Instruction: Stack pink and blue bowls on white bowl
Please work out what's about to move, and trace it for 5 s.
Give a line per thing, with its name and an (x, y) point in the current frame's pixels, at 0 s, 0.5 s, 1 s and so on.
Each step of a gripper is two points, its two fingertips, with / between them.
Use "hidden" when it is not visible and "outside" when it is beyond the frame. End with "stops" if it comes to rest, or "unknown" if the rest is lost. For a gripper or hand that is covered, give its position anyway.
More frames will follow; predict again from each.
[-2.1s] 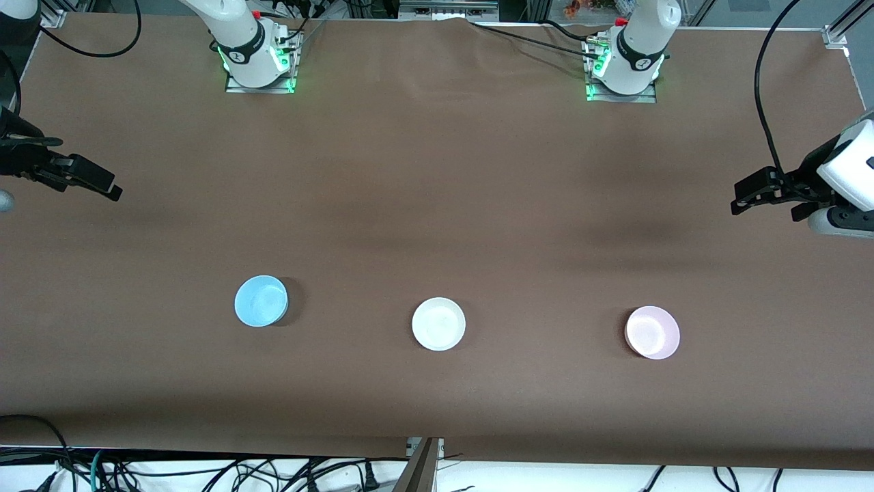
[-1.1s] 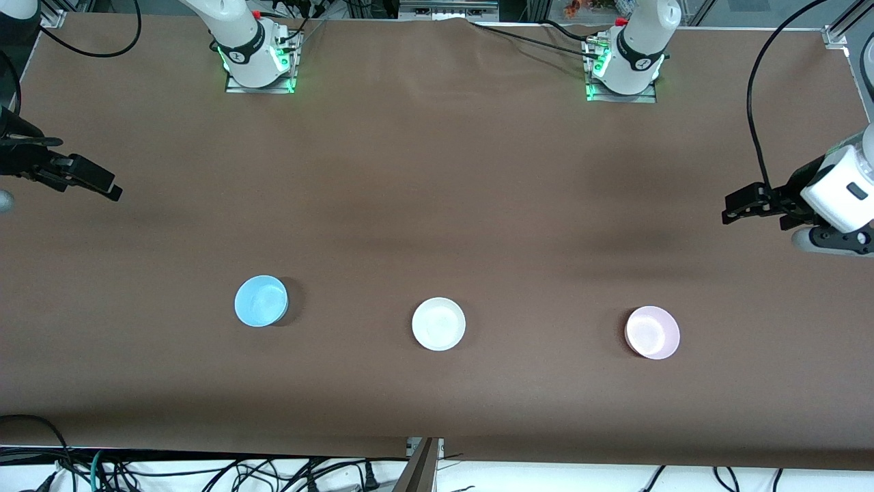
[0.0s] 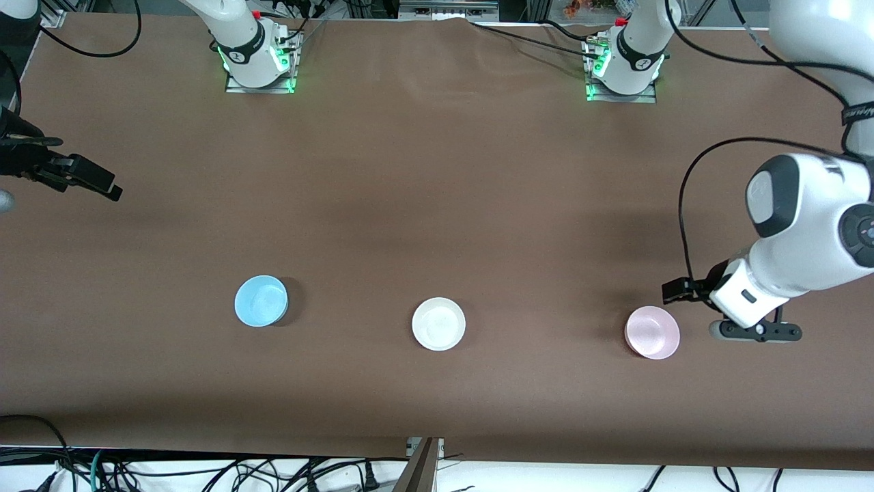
robot's left gripper: (665, 300)/(710, 302) (644, 316)/(686, 318) (622, 320)/(661, 323) (614, 321)/(652, 323) (607, 324)/(642, 327) (605, 326)/(638, 329) (608, 326)/(635, 328) (612, 326)/(628, 328) (617, 327)/(623, 328) (619, 329)/(621, 329) (621, 333)/(623, 333)

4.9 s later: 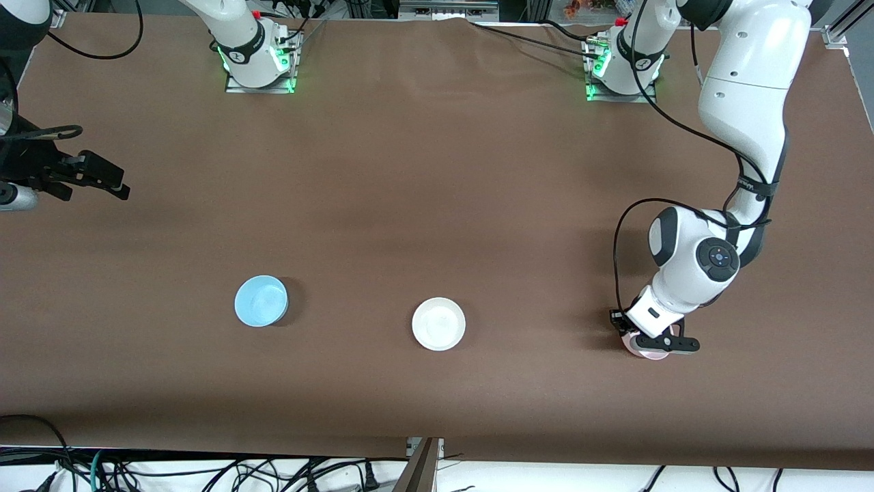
pink bowl: (649, 332) (645, 331) (634, 322) (600, 302) (555, 277) (521, 264) (494, 270) (479, 280) (467, 290) (458, 296) (453, 300)
robot's left gripper: (620, 332)/(623, 333) (616, 331)/(618, 331) (605, 320)/(607, 320) (569, 307)/(570, 306) (525, 288)/(527, 288) (496, 277)/(498, 276) (468, 286)/(470, 285) (461, 304)/(462, 302) (452, 312)/(453, 310) (441, 318)/(442, 317) (444, 326)/(444, 325)
robot's right gripper: (72, 196)/(124, 195) (74, 197)/(126, 196) (78, 201)/(130, 200) (95, 213)/(145, 212) (138, 239)/(185, 237) (122, 239)/(171, 237) (188, 293)/(228, 292) (217, 299)/(249, 299) (229, 301)/(253, 301) (240, 302)/(243, 302) (239, 307)/(240, 307)

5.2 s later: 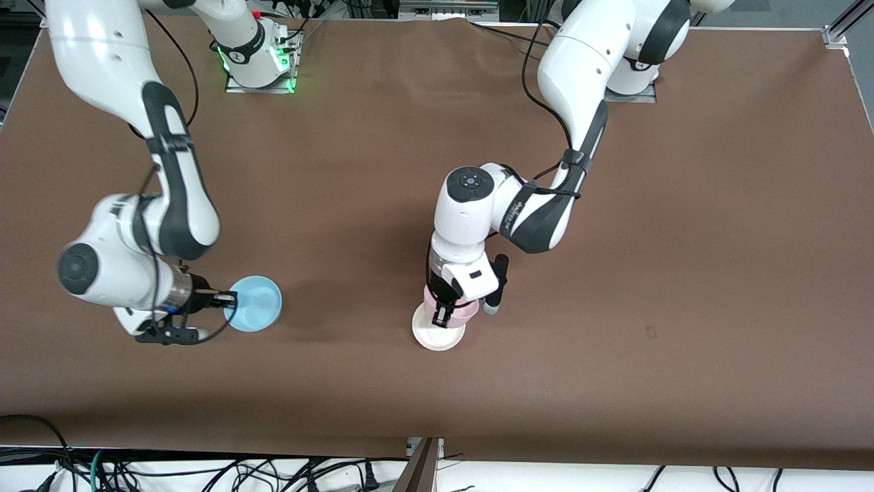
pink bowl: (452, 301) (448, 299) (447, 299) (447, 301) (443, 312) (439, 324) stops
blue bowl: (253, 303) (201, 261) (201, 252) (202, 251) (202, 251) (202, 251) (205, 251) (210, 251) stops
robot's left gripper: (440, 325)/(440, 324) (437, 326)/(437, 324) (436, 328)/(436, 327) (435, 328)/(435, 327) (435, 329)/(435, 327) (434, 330)/(435, 326) (435, 331)/(437, 327) (442, 333)/(442, 332) (447, 340)/(447, 339) stops
robot's right gripper: (231, 303)/(232, 304) (177, 262)/(178, 262) (176, 254)/(177, 254) (178, 254)/(179, 254) (178, 254)/(179, 254) (178, 254)/(179, 254) (183, 254)/(184, 254) (193, 253)/(194, 253) stops

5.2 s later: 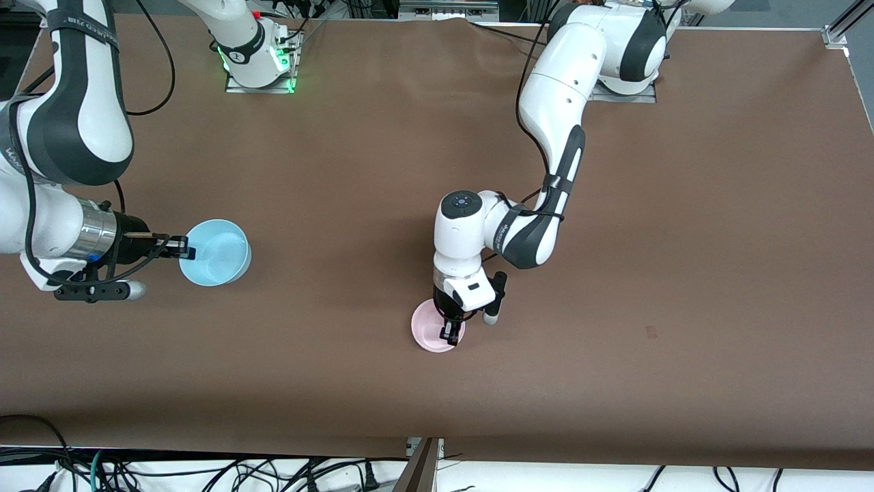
blue bowl: (216, 253) (216, 253) (216, 253) (250, 273) (328, 308) (397, 325) (428, 328) (436, 324) stops
robot's left gripper: (450, 343)/(450, 343) (447, 342)/(448, 342) (449, 341)/(449, 341) (459, 324)/(459, 324) (487, 314)/(488, 314) (553, 310)/(554, 309) (623, 309)/(623, 309) (643, 309)/(644, 309) (674, 309)/(674, 309) (677, 308)/(679, 308) (677, 307)/(692, 304)
robot's right gripper: (191, 254)/(191, 254) (191, 254)/(192, 254) (191, 254)/(192, 254) (212, 267)/(213, 267) (301, 308)/(302, 308) (384, 319)/(385, 319) (410, 317)/(411, 318) (418, 312)/(419, 312) (409, 306)/(423, 317) (384, 310)/(405, 325) (254, 299)/(291, 318)

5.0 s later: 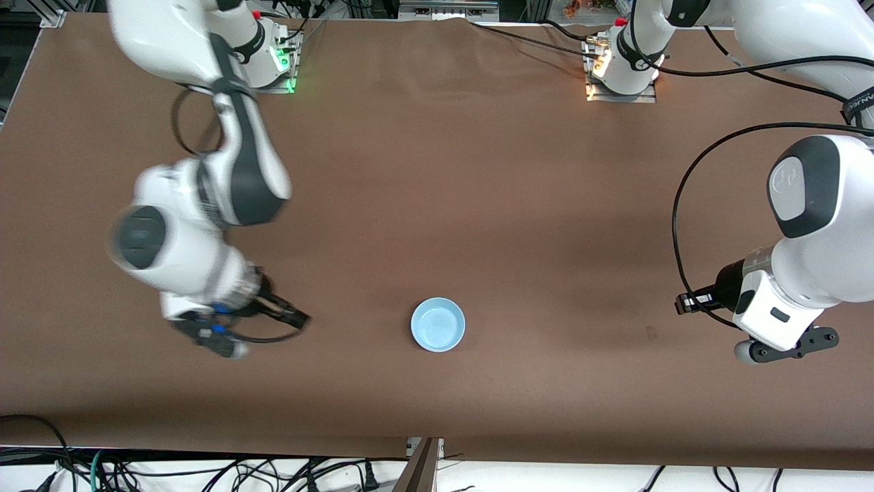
robot's left gripper: (678, 308)/(691, 305) (666, 307)/(710, 299) (663, 305)/(709, 296) (682, 299)/(734, 297) (701, 275)/(752, 274) (714, 237)/(763, 242) (694, 222)/(743, 230) (677, 204)/(726, 215) (683, 210)/(737, 220) stops
robot's right gripper: (267, 302)/(303, 322) (128, 233)/(170, 249) (105, 178)/(149, 189) (91, 176)/(137, 187) (68, 183)/(121, 190) (79, 186)/(134, 188) (94, 183)/(147, 187) stops

